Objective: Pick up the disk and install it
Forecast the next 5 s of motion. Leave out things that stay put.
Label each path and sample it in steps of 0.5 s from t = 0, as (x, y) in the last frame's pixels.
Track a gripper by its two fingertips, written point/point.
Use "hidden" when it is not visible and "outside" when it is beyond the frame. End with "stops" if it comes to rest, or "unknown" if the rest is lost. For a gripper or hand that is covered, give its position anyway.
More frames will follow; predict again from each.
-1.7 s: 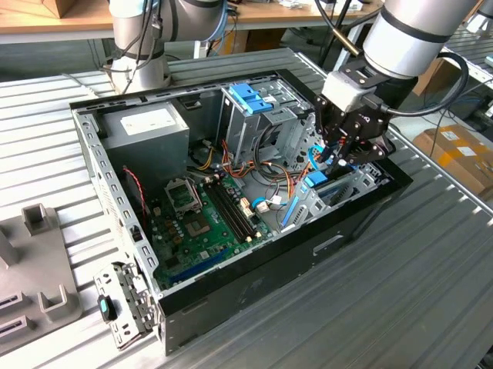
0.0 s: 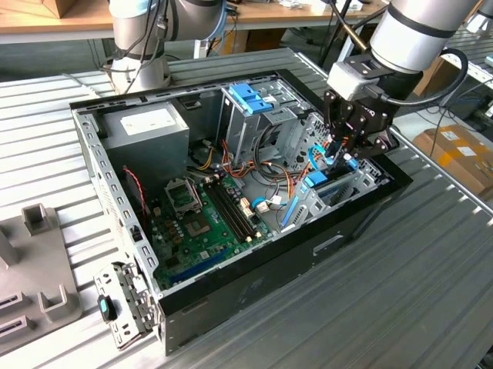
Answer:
gripper: (332, 154)/(340, 163) (335, 154)/(342, 162) (336, 154)/(343, 162) (336, 154)/(343, 162) (336, 154)/(343, 162) (337, 152)/(345, 161) (341, 146)/(349, 154) (342, 144)/(350, 152) (343, 143)/(350, 152) (349, 141)/(357, 149) (354, 139)/(362, 147)

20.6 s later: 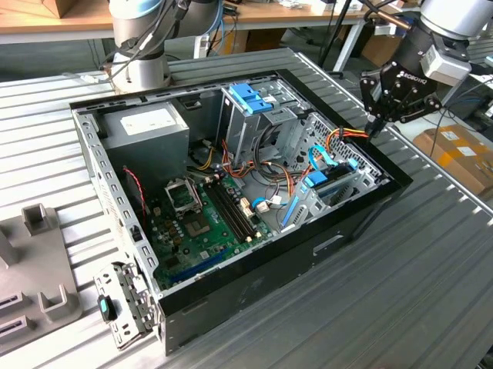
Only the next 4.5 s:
gripper: (370, 130)/(374, 131) (370, 130)/(374, 132) (370, 130)/(374, 132) (370, 130)/(374, 132) (370, 131)/(373, 132) (369, 131)/(373, 133) (364, 133)/(368, 135) (359, 135)/(362, 137) stops

